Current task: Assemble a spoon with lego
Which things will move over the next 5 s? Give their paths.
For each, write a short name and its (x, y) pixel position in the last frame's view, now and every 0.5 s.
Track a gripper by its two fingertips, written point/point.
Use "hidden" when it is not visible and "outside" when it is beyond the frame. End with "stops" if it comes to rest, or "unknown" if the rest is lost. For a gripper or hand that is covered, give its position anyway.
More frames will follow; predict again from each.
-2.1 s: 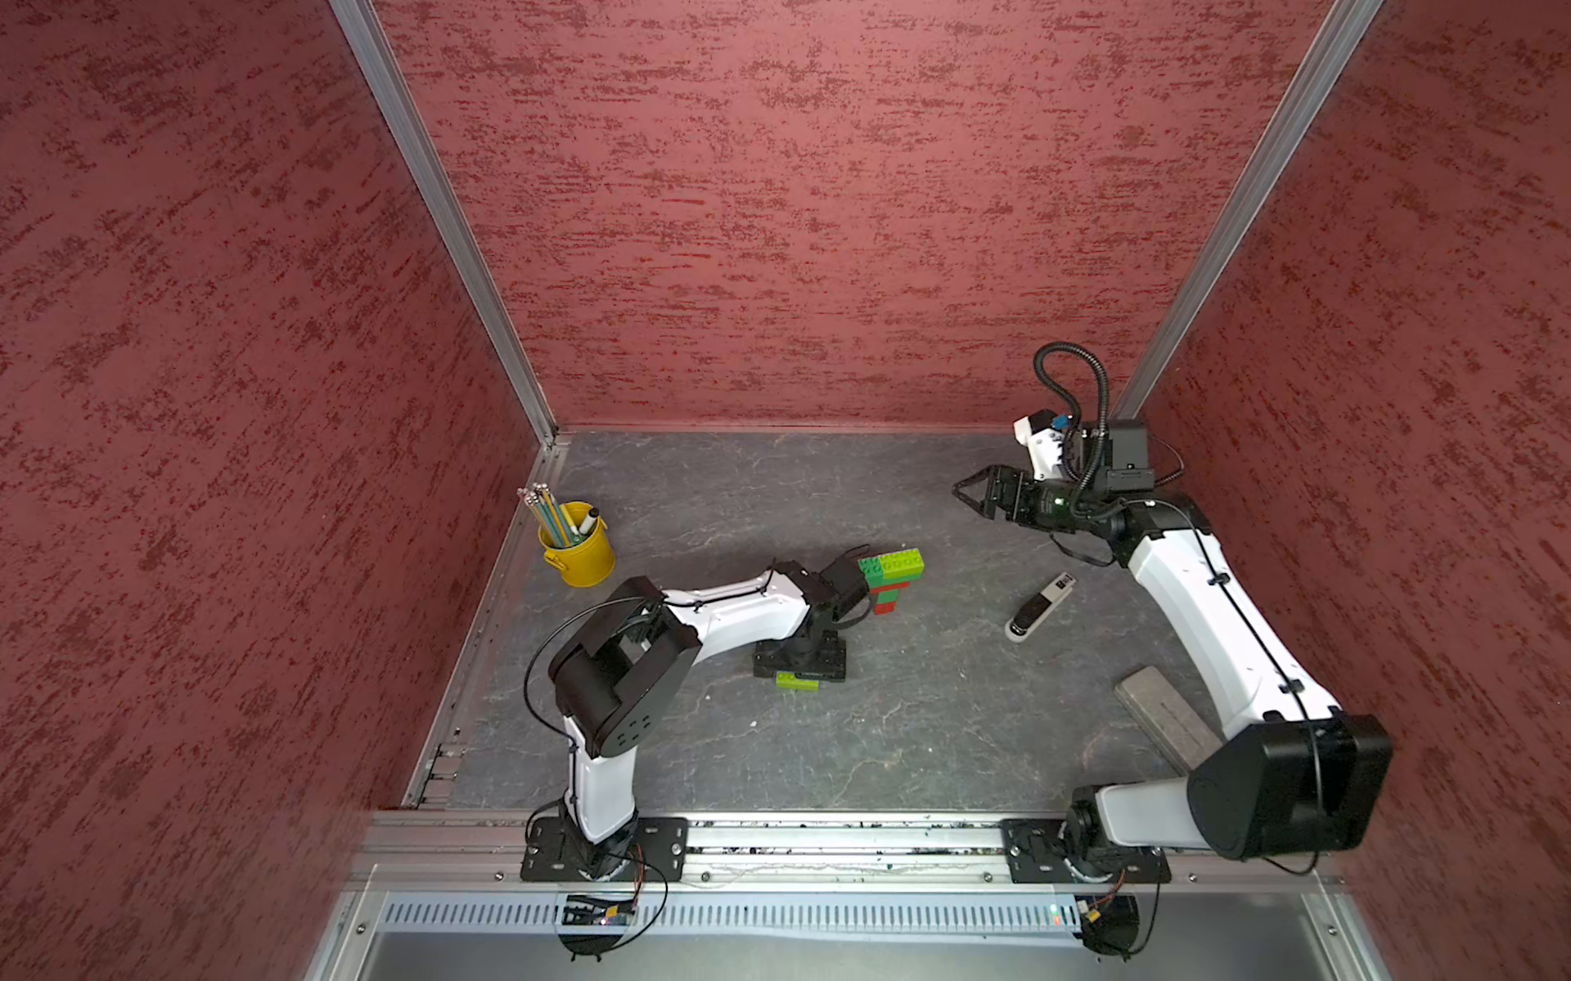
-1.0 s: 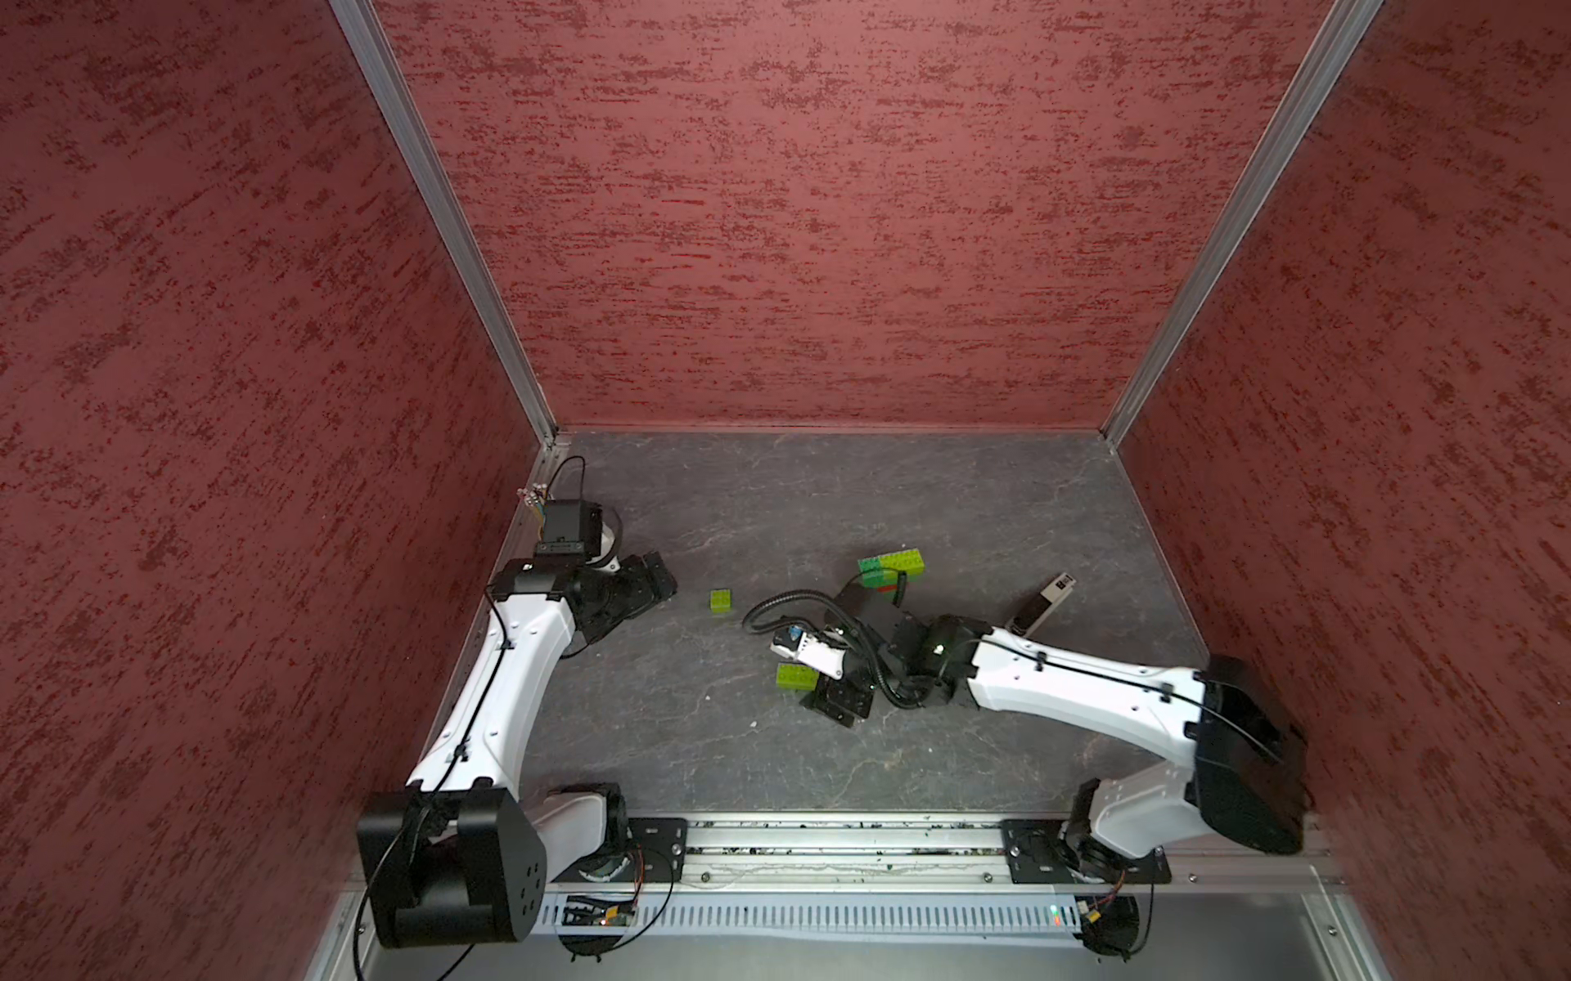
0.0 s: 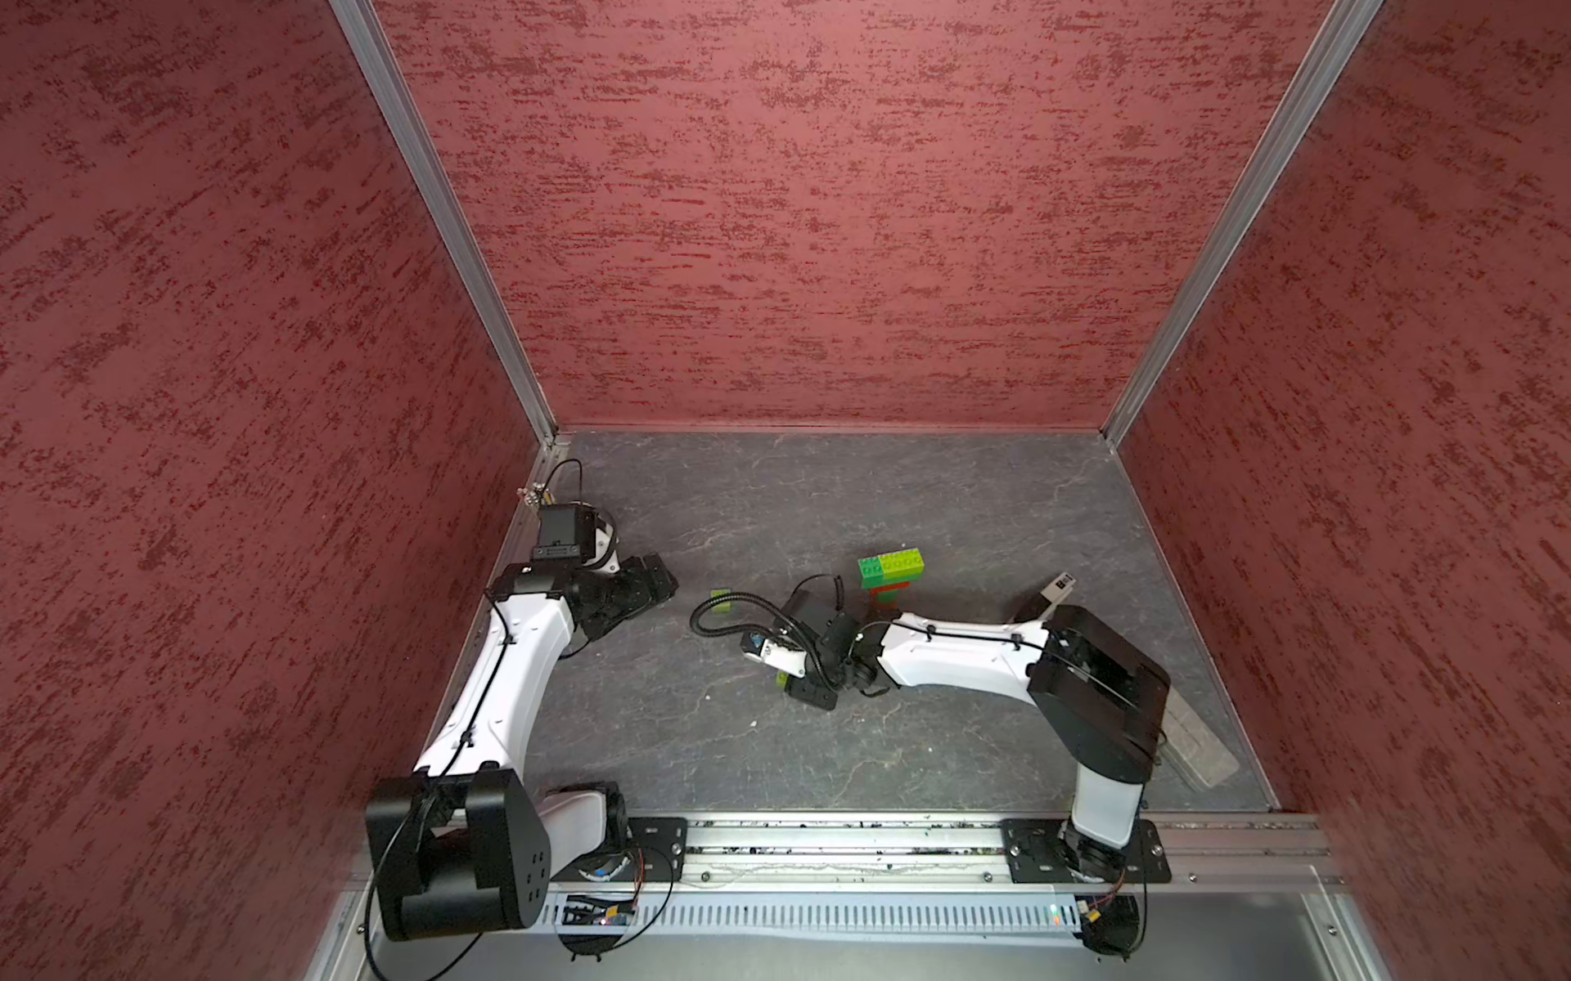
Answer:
long lime green lego brick: (798, 674) (807, 647) (824, 596) (955, 515) (965, 515) (965, 515) (960, 516) (942, 523) (918, 538) (893, 554) (889, 559)
robot's left gripper: (626, 612)/(675, 584) (631, 612)/(681, 586) (649, 613)/(701, 596) (752, 604)/(803, 612) (809, 586)/(857, 599) (814, 581)/(863, 591) (810, 572)/(859, 579) (801, 568)/(850, 575) (764, 574)/(813, 577) stops
robot's right gripper: (794, 688)/(801, 663) (798, 686)/(803, 666) (805, 634)/(813, 615) (948, 531)/(965, 518) (961, 530)/(977, 517) (960, 530)/(976, 517) (956, 532)/(971, 519) (928, 526)/(943, 512) (890, 544)/(902, 530) (887, 557)/(899, 543) (885, 559)/(897, 545)

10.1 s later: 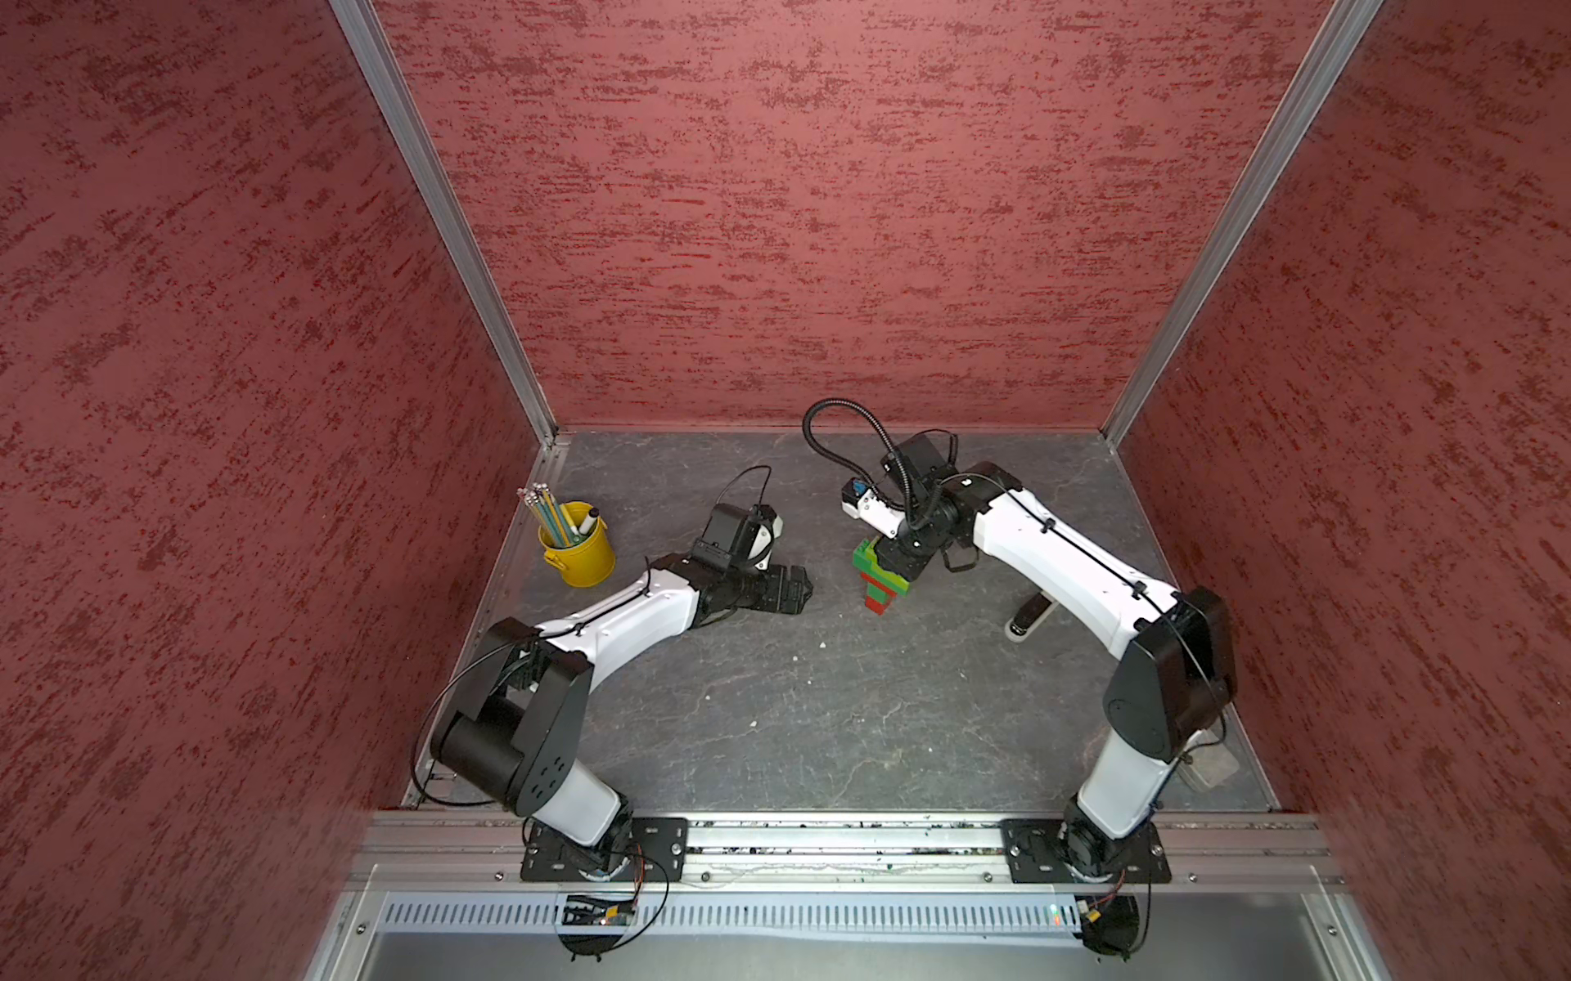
small lime green lego brick: hidden hidden hidden hidden hidden (733, 597) (736, 596) (740, 599) (755, 615) (768, 633) (768, 633)
robot's left gripper: (761, 585)/(810, 591) (760, 585)/(810, 592) (758, 586)/(808, 592) (738, 594)/(790, 596) (691, 611)/(746, 601) (720, 600)/(771, 591) (649, 577)/(695, 549) (720, 586)/(756, 558) (759, 616)/(795, 589) (653, 582)/(686, 544) (644, 608)/(677, 567)
robot's right gripper: (884, 565)/(895, 550) (884, 565)/(895, 550) (881, 582)/(901, 557) (875, 577)/(903, 542) (887, 548)/(924, 504) (866, 542)/(901, 496) (778, 584)/(797, 541) (774, 526)/(799, 479) (807, 522)/(835, 475) (790, 601)/(804, 559) (762, 650)/(761, 613)

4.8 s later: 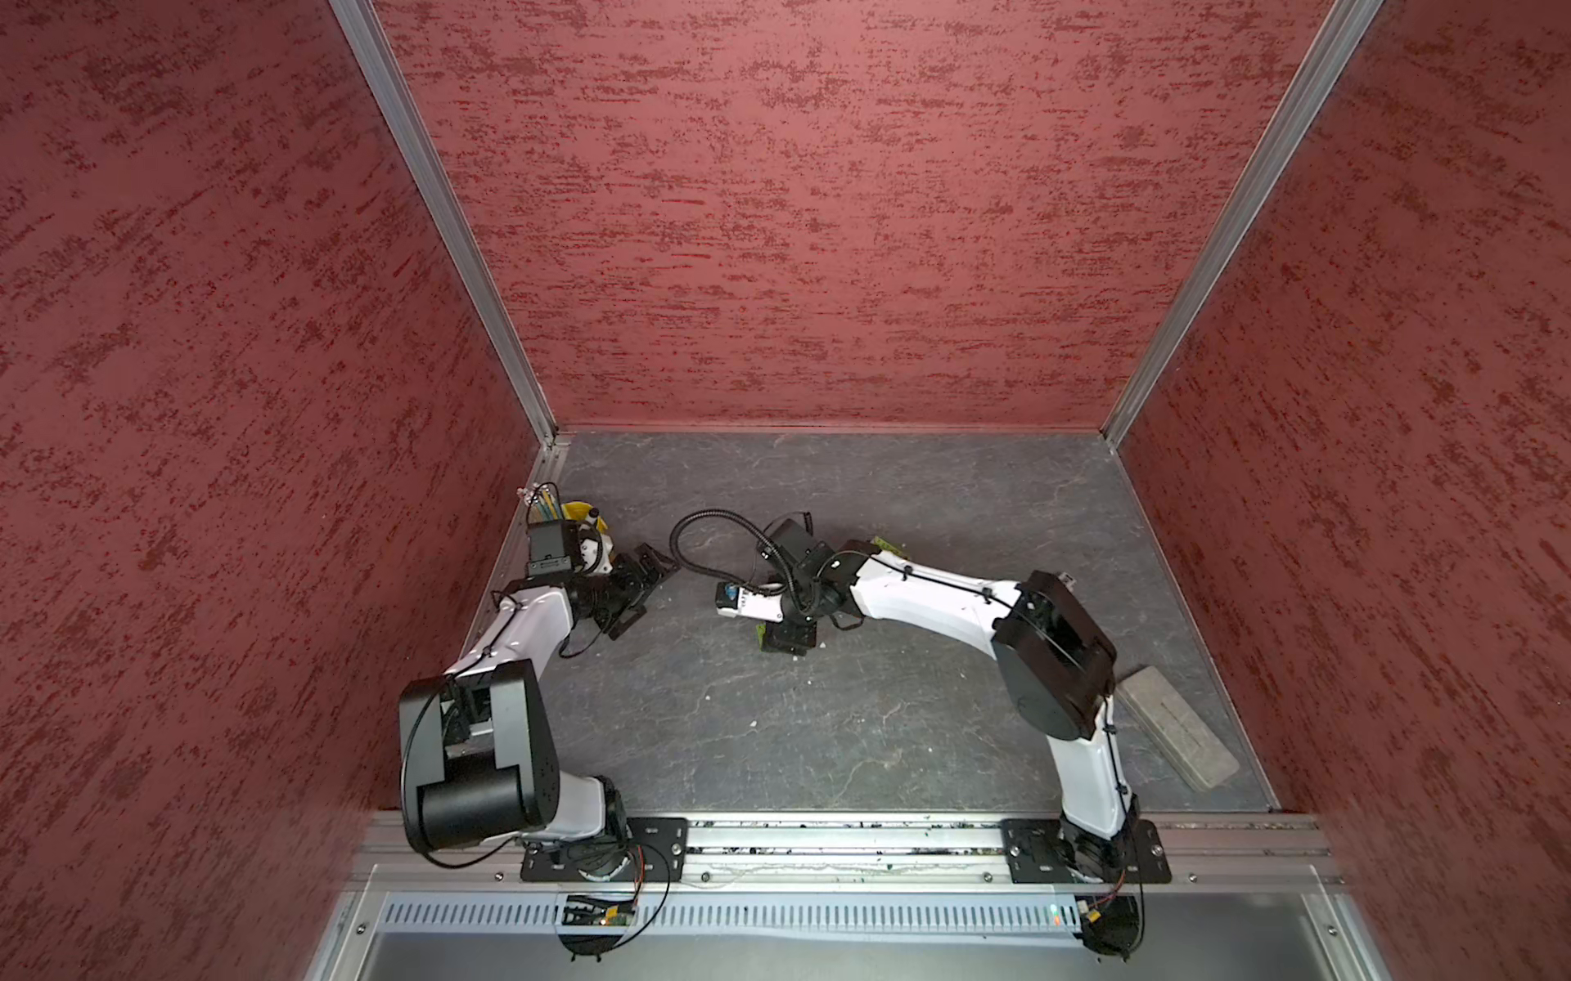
robot's left gripper: (645, 607)/(678, 567) (643, 608)/(677, 567) (644, 608)/(678, 568) (656, 608)/(693, 571) (721, 605)/(763, 579) (766, 611)/(810, 592) stops
robot's right gripper: (767, 647)/(770, 607) (760, 647)/(758, 616) (773, 652)/(771, 630) (765, 617)/(767, 599) (870, 520)/(882, 503) (889, 549)/(902, 534) (890, 555)/(903, 541) (885, 557)/(897, 543) stops

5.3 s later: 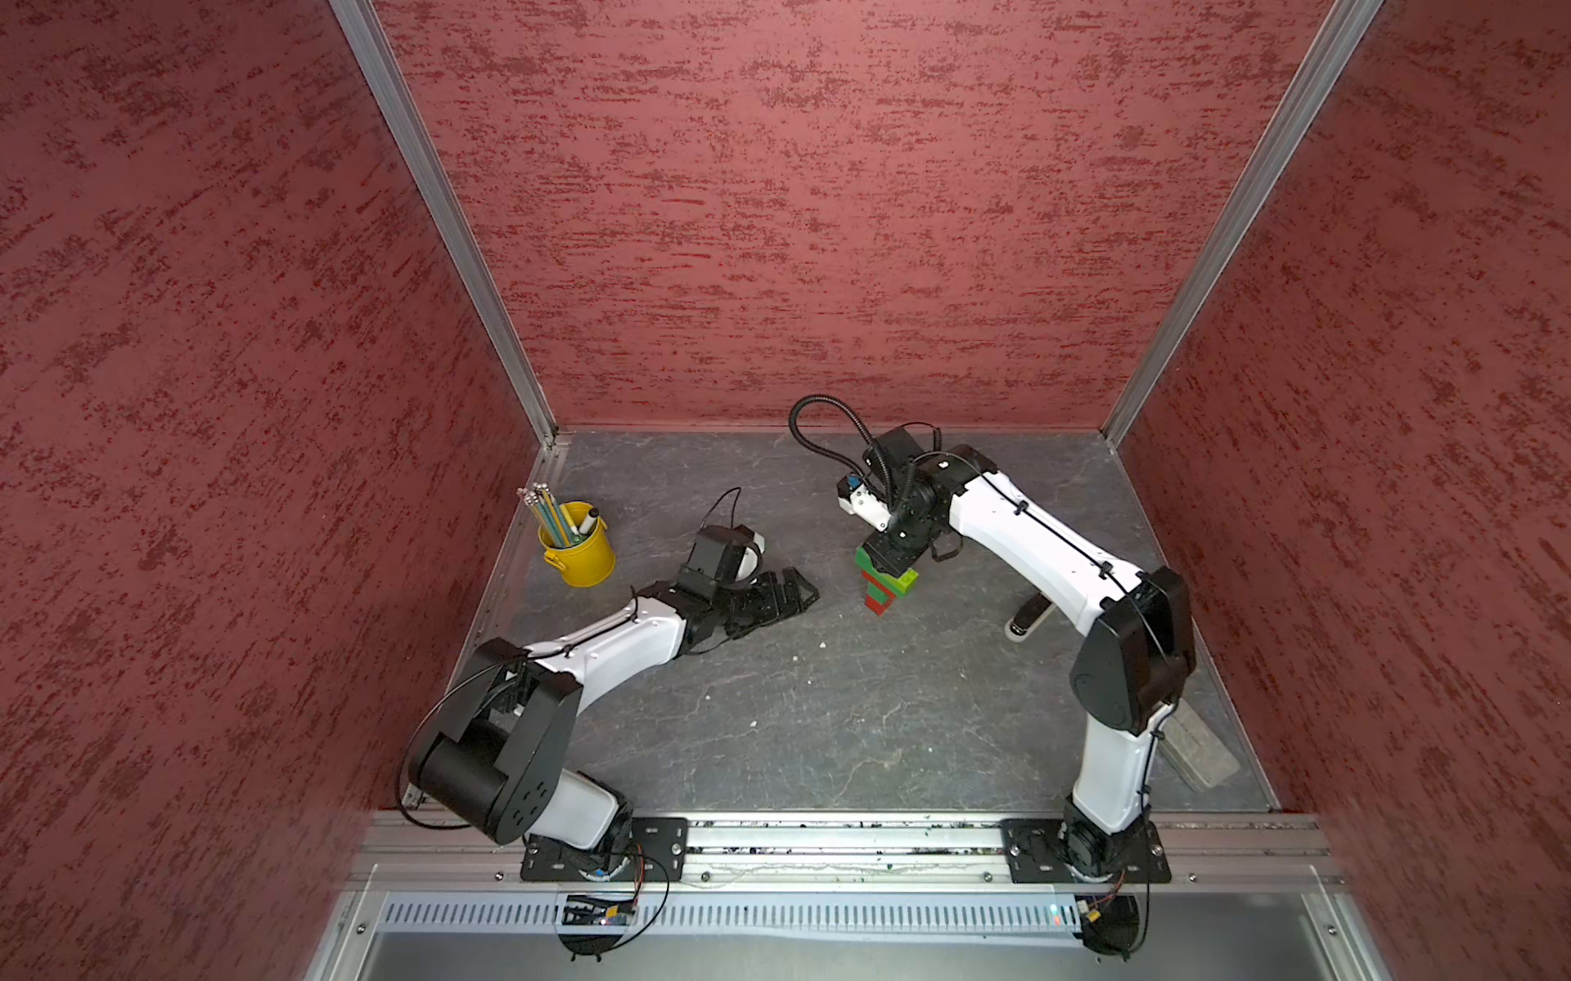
red and green lego stack: (881, 581) (881, 579) (879, 562) (856, 558) (840, 555) (835, 554) (832, 551) (830, 562) stops
robot's left gripper: (772, 613)/(817, 595) (768, 615)/(814, 596) (761, 618)/(808, 599) (721, 562)/(769, 540) (705, 562)/(756, 539) (706, 564)/(757, 540) (708, 569)/(759, 545) (710, 570)/(760, 546) (711, 564)/(760, 539) (764, 556)/(802, 531) (818, 544)/(850, 522)
robot's right gripper: (880, 567)/(898, 548) (880, 571)/(893, 558) (883, 553)/(896, 544) (878, 548)/(885, 544) (860, 548)/(861, 548) (858, 549)/(858, 551) (853, 542)/(853, 544) (853, 549)/(853, 552) (855, 520)/(863, 533) (882, 516)/(915, 531) (922, 489)/(961, 499)

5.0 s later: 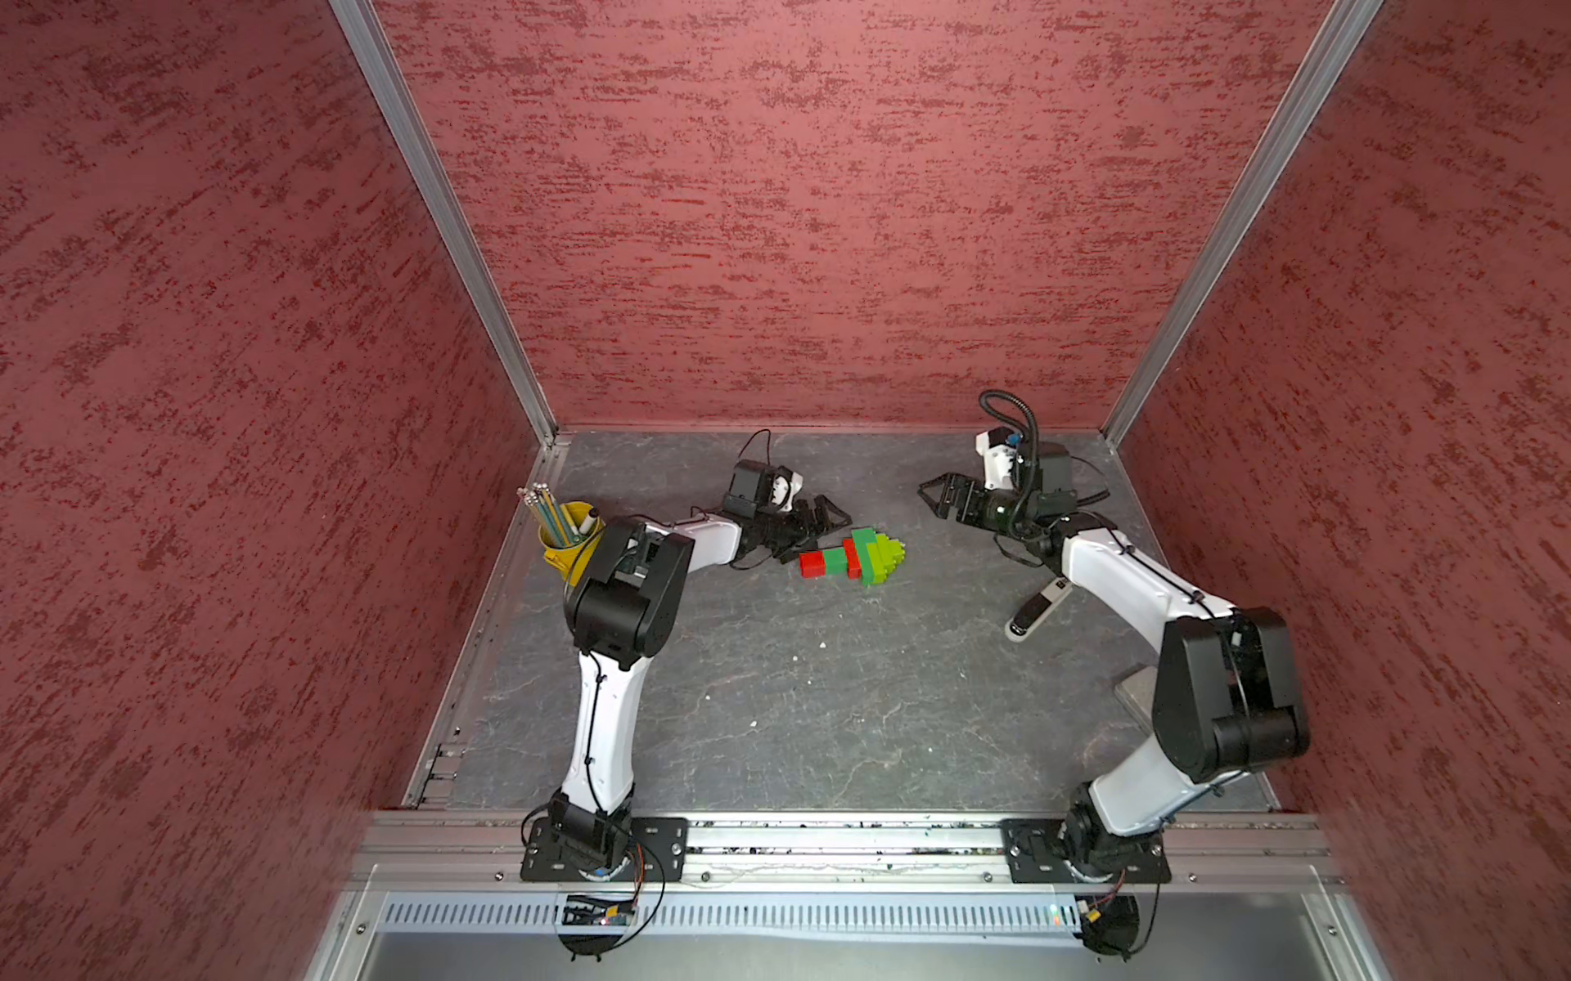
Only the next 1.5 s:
small lime green lego brick: (896, 552) (869, 530) stops
robot's left gripper: (818, 545)/(850, 522) (801, 624)/(839, 600) (597, 573)/(653, 557) (602, 551)/(660, 541)
robot's right gripper: (922, 489)/(961, 499) (968, 487)/(1018, 496) (1043, 542)/(1106, 559) (1042, 550)/(1102, 566)

